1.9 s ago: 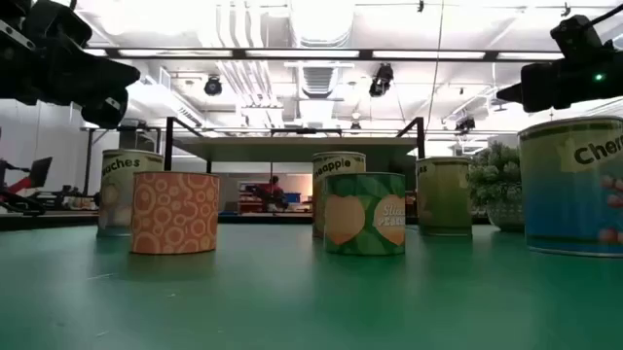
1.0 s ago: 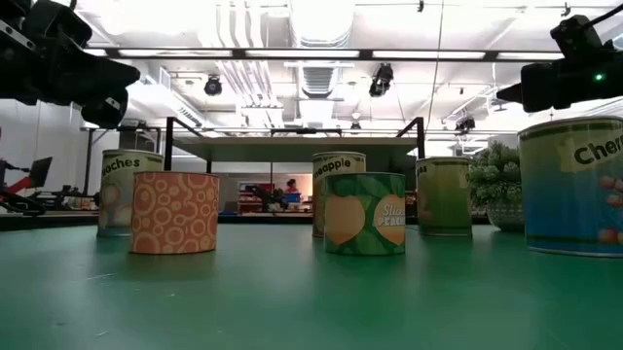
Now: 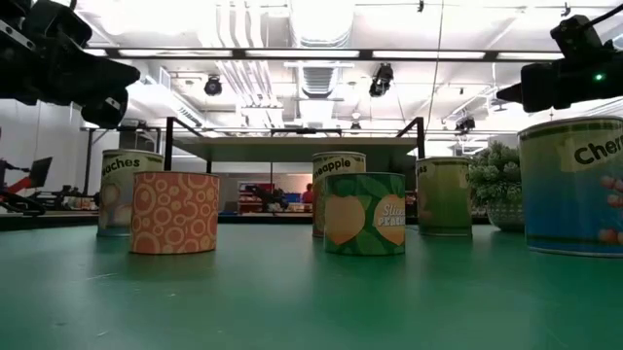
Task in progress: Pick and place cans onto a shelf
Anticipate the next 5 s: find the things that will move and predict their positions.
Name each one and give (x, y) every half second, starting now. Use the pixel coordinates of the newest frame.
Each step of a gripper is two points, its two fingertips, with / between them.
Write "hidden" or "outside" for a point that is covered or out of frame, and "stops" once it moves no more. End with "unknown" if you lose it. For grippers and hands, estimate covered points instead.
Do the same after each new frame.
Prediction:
robot's left gripper: (138, 77)/(138, 77) (138, 77)/(138, 77) (138, 77)/(138, 77) (138, 77)/(138, 77) (138, 77)/(138, 77) (138, 77)/(138, 77) (141, 17)/(141, 17) outside outside (154, 96)/(154, 96) (134, 130)/(138, 129)
robot's right gripper: (497, 107)/(497, 107) (497, 107)/(497, 107) (497, 107)/(497, 107) (497, 107)/(497, 107) (497, 107)/(497, 107) (497, 107)/(497, 107) (497, 107)/(497, 107) (488, 98)/(488, 98) (483, 36)/(483, 36) (470, 23)/(470, 23) (471, 16)/(471, 16)

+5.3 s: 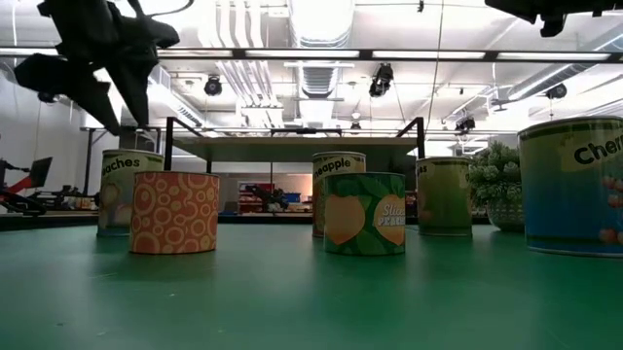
tall peaches can: (129, 193) (129, 193) (130, 193) (195, 116) (240, 71) (236, 96) (237, 106) stops
robot's left gripper: (120, 137)/(144, 128) (104, 154)/(150, 148) (113, 164)/(154, 163) (155, 117)/(191, 103) (230, 51)/(257, 36) (218, 80)/(244, 75) (223, 94)/(251, 88) (229, 88)/(257, 81) (235, 66)/(252, 57) (241, 77)/(241, 77) (241, 91)/(241, 91)

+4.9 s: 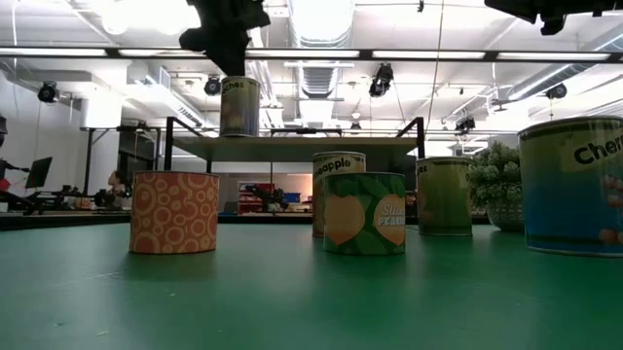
robot's left gripper: (242, 88)/(242, 88) (237, 91)/(237, 91) (239, 73)/(239, 73) (248, 4)/(248, 4) outside outside outside outside stops
robot's right gripper: (470, 17)/(470, 17) (470, 17)/(470, 17) (470, 17)/(470, 17) (470, 17)/(470, 17) outside (381, 12)/(381, 12) (342, 72)/(342, 72) (373, 130)/(373, 130) (355, 139)/(362, 143) (359, 182)/(371, 179) (331, 172)/(349, 176)

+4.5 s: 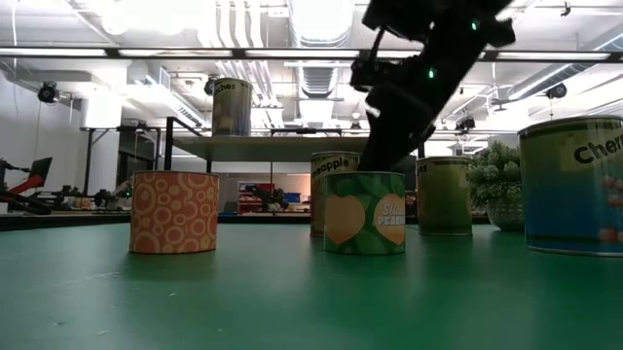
pineapple can: (337, 194) (335, 194) (333, 194) (328, 179) (320, 113) (309, 86) (289, 107) (284, 117) (283, 118) (283, 118) (265, 118)
robot's right gripper: (359, 182)/(371, 179) (331, 172)/(349, 176) (329, 171)/(345, 175) (328, 166)/(343, 171) (326, 64)/(336, 83) (317, 49)/(325, 61) (293, 94)/(301, 102) (286, 107)/(295, 115) (304, 78)/(313, 89) (315, 115)/(316, 116) (288, 113)/(288, 113)

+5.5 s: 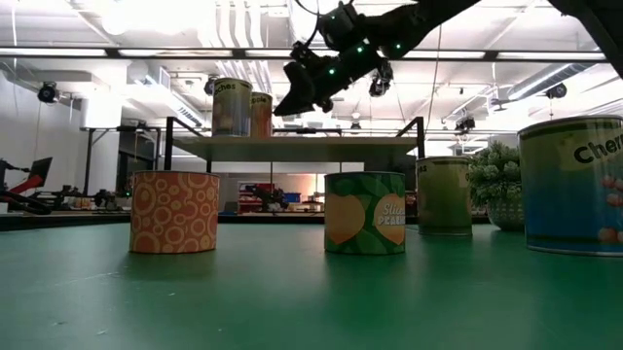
pineapple can: (255, 118) (248, 119) (247, 119) (243, 120) stops
robot's right gripper: (278, 112)/(278, 112) (272, 109)/(272, 109) (269, 110)/(269, 110) (265, 108)/(266, 108) (262, 111)/(262, 111) (275, 78)/(275, 78) (269, 104)/(270, 104) (259, 106)/(259, 106) (253, 99)/(254, 99) (259, 90)/(259, 90) (297, 64)/(297, 65)

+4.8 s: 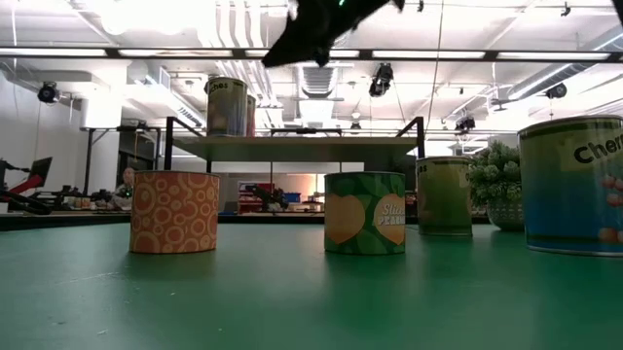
tall olive-green can: (444, 196) (444, 196) (444, 196) (444, 196) (441, 196) (424, 196) (420, 196) (414, 196) (410, 196) (401, 172) (360, 102)
robot's right gripper: (267, 64)/(267, 64) (388, 111)/(388, 111) (442, 133)/(443, 135) (457, 168)/(461, 165) (444, 180)/(450, 175) (442, 168)/(446, 167) (440, 156)/(446, 155) (428, 185)/(432, 180) (404, 182)/(414, 180) (404, 179)/(412, 180) (365, 53)/(365, 78)

